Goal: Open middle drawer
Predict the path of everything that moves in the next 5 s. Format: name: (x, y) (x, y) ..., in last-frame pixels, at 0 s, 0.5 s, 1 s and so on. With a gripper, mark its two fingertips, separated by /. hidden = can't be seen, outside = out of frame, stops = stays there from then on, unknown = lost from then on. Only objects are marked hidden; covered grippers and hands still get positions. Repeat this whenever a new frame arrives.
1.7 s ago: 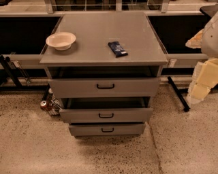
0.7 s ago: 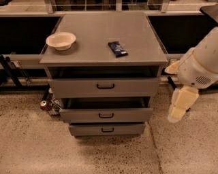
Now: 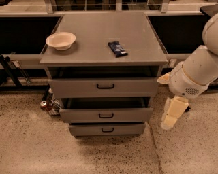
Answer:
robot gripper: (158, 80)/(165, 128) (150, 94)/(159, 141) (141, 114)/(153, 158) (136, 121)/(148, 162) (132, 118)/(144, 156) (131, 112)/(141, 146) (130, 109)/(139, 140) (130, 107)/(137, 136) (129, 105)/(136, 134) (129, 104)/(135, 132) (128, 104)/(134, 131)

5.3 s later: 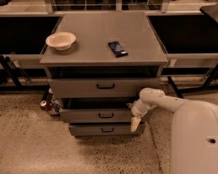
grey drawer with black handle: (106, 110) (106, 110) (106, 111) (106, 113) (106, 113) (106, 113) (106, 113) (106, 113) (106, 113) (106, 114) (106, 116)
robot gripper: (127, 104)/(133, 131) (127, 105)/(131, 129) (127, 109)/(128, 123) (127, 111)/(128, 122) (127, 111)/(128, 122) (127, 110)/(129, 125) (127, 105)/(132, 132) (127, 106)/(133, 133) (126, 109)/(134, 137) (126, 113)/(133, 138) (126, 117)/(129, 134)

